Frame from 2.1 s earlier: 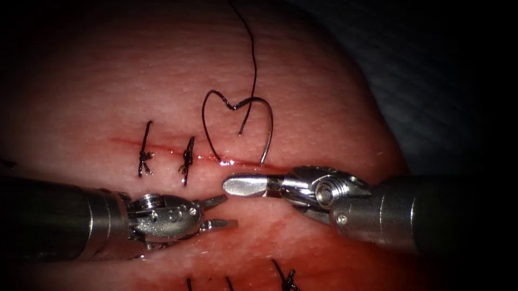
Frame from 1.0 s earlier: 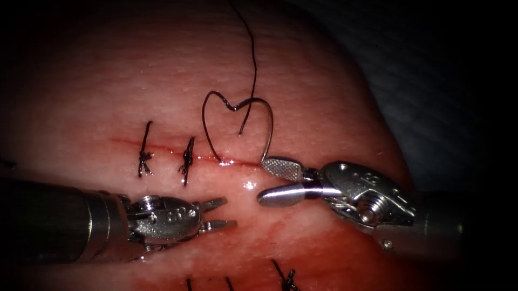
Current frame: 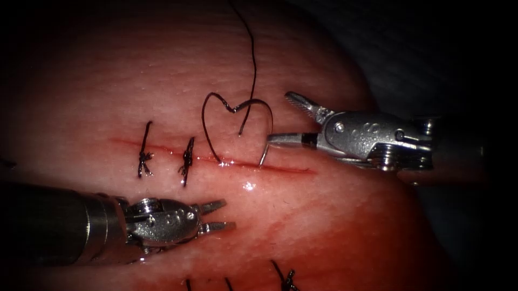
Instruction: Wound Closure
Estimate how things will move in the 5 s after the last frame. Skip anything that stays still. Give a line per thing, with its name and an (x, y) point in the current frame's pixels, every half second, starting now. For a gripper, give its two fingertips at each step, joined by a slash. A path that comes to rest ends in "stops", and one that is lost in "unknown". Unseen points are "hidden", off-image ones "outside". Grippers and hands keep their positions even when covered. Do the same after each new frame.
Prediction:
curved suture needle: (261, 124) (264, 125) (268, 125) (257, 124) (237, 126) (238, 122) (240, 119) (244, 126) (247, 132) (250, 135) (249, 126)
left gripper: (225, 203)/(236, 226) (224, 204)/(234, 226) (223, 205)/(232, 226) (220, 195)/(223, 203) (206, 211)/(209, 219) (206, 213)/(208, 221) (209, 217)/(211, 225) (223, 230)/(225, 238) (238, 244)/(239, 251) (250, 253)/(250, 260) (249, 246)/(248, 252)
right gripper: (267, 140)/(285, 95) (257, 118)/(270, 87) (247, 95)/(255, 80) (233, 95)/(241, 79) (205, 102)/(212, 86) (208, 93)/(216, 78) (212, 87)/(220, 74) (218, 91)/(229, 79) (225, 95)/(237, 85) (229, 97)/(243, 87) (227, 87)/(242, 78)

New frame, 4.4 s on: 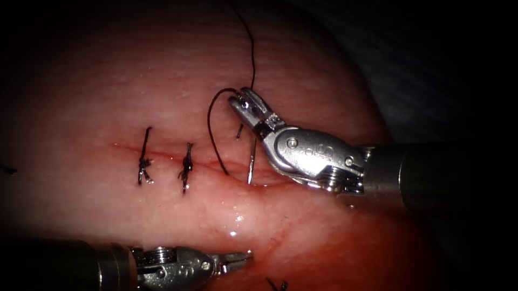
curved suture needle: (250, 137) (249, 128) (248, 118) (248, 119) (244, 115) (242, 99) (233, 89) (240, 98) (248, 106) (255, 111) (250, 114)
black suture thread: (234, 92) (234, 86) (234, 79) (231, 79) (227, 79) (223, 79) (218, 78) (221, 81) (225, 83) (230, 85) (228, 88)
left gripper: (250, 255)/(250, 261) (249, 247)/(248, 253) (248, 240)/(247, 246) (247, 239)/(247, 246) (225, 238)/(229, 254) (219, 237)/(223, 256) (217, 236)/(221, 256) (207, 193)/(209, 205) (221, 159)/(222, 167) (230, 159)/(229, 166) (229, 163)/(226, 170)
right gripper: (230, 99)/(244, 89) (228, 89)/(242, 80) (226, 80)/(241, 70) (227, 85)/(237, 74) (223, 79)/(230, 64) (212, 57)/(221, 43) (198, 45)/(207, 32) (204, 52)/(213, 39) (213, 59)/(222, 45) (218, 63)/(228, 49) (214, 66)/(223, 52)

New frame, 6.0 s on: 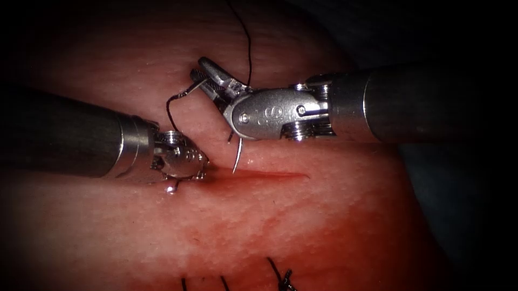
curved suture needle: (225, 116) (217, 122) (212, 134) (207, 147) (206, 156) (215, 150) (219, 138) (218, 133) (218, 130) (219, 132) (237, 143)
black suture thread: (215, 95) (211, 100) (210, 103) (210, 104) (211, 106) (217, 104) (219, 96) (222, 91) (221, 89) (223, 91) (234, 97)
left gripper: (216, 167)/(212, 177) (219, 166)/(212, 184) (212, 171)/(207, 189) (203, 179)/(201, 193) (195, 195)/(196, 207) (197, 247)/(197, 258) (208, 227)/(206, 236) (225, 220)/(223, 228) (232, 226)/(231, 233) (231, 226)/(230, 233) (226, 228)/(226, 235)
right gripper: (192, 72)/(201, 58) (183, 80)/(193, 67) (180, 92)/(189, 79) (178, 105)/(187, 93) (179, 115)/(188, 103) (190, 112)/(202, 101) (198, 102)/(210, 92) (198, 91)/(210, 82) (197, 88)/(208, 78) (189, 94)/(203, 76) (194, 110)/(219, 73)

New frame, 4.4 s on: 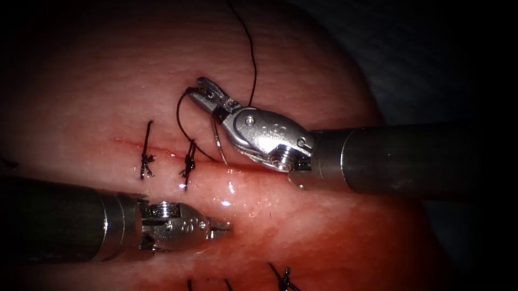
curved suture needle: (215, 129) (236, 141) (241, 148) (246, 151) (247, 155) (244, 156) (240, 148) (237, 147) (233, 145) (234, 146) (236, 135)
black suture thread: (220, 90) (234, 96) (236, 103) (240, 104) (241, 105) (240, 105) (236, 102) (232, 101) (229, 100) (231, 98) (230, 91)
left gripper: (231, 226)/(231, 233) (227, 228)/(226, 235) (226, 227)/(225, 234) (226, 227)/(225, 234) (226, 227)/(225, 234) (225, 227)/(225, 234) (224, 228)/(223, 235) (223, 229)/(223, 237) stops
right gripper: (189, 91)/(199, 78) (193, 104)/(219, 68) (200, 133)/(217, 91) (222, 154)/(230, 109) (232, 157)/(239, 109) (229, 151)/(237, 108) (221, 131)/(226, 115) (220, 125)/(227, 111) (219, 120)/(227, 106) (220, 116)/(230, 103) (219, 106)/(226, 95)

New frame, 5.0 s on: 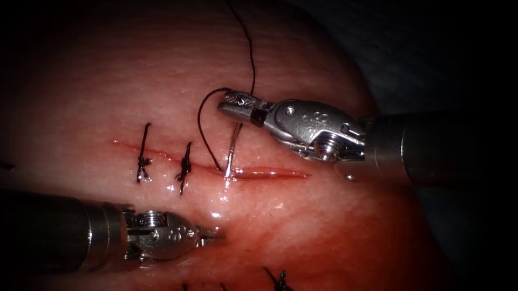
curved suture needle: (236, 135) (234, 129) (233, 124) (235, 119) (222, 121) (220, 138) (212, 167) (206, 191) (206, 197) (207, 205) (222, 194)
black suture thread: (230, 91) (230, 87) (230, 85) (230, 81) (222, 83) (218, 88) (217, 93) (216, 98) (219, 100) (223, 101) (229, 99)
left gripper: (224, 232)/(223, 239) (224, 232)/(223, 239) (223, 232)/(223, 239) (224, 233)/(223, 240) (223, 235)/(222, 242) (219, 237)/(218, 244) (212, 238)/(211, 246) (207, 239)/(205, 247) (205, 242)/(203, 250) (204, 243)/(202, 252) (203, 238)/(200, 250)
right gripper: (219, 106)/(226, 95) (217, 99)/(224, 88) (215, 98)/(221, 87) (215, 98)/(219, 91) (200, 105)/(204, 99) (200, 123)/(202, 118) (193, 153)/(196, 148) (189, 178)/(191, 174) (189, 185)/(192, 180) (187, 192)/(191, 186) (205, 182)/(208, 167)

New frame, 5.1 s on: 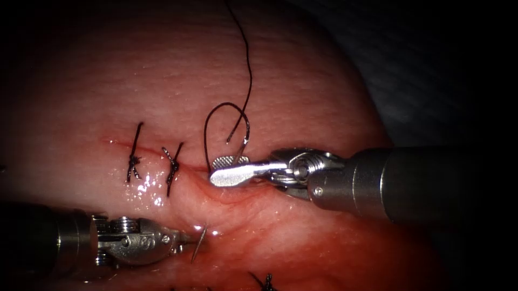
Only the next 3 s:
curved suture needle: (225, 190) (222, 171) (220, 173) (218, 174) (216, 175) (215, 182) (213, 189)
black suture thread: (230, 98) (221, 93) (219, 95) (218, 97) (216, 99) stops
right gripper: (210, 179)/(213, 162) (221, 154)/(231, 129) (215, 147)/(223, 129) (209, 139)/(214, 128) (202, 132)/(205, 128) (197, 147)/(203, 137) (192, 163)/(201, 147)

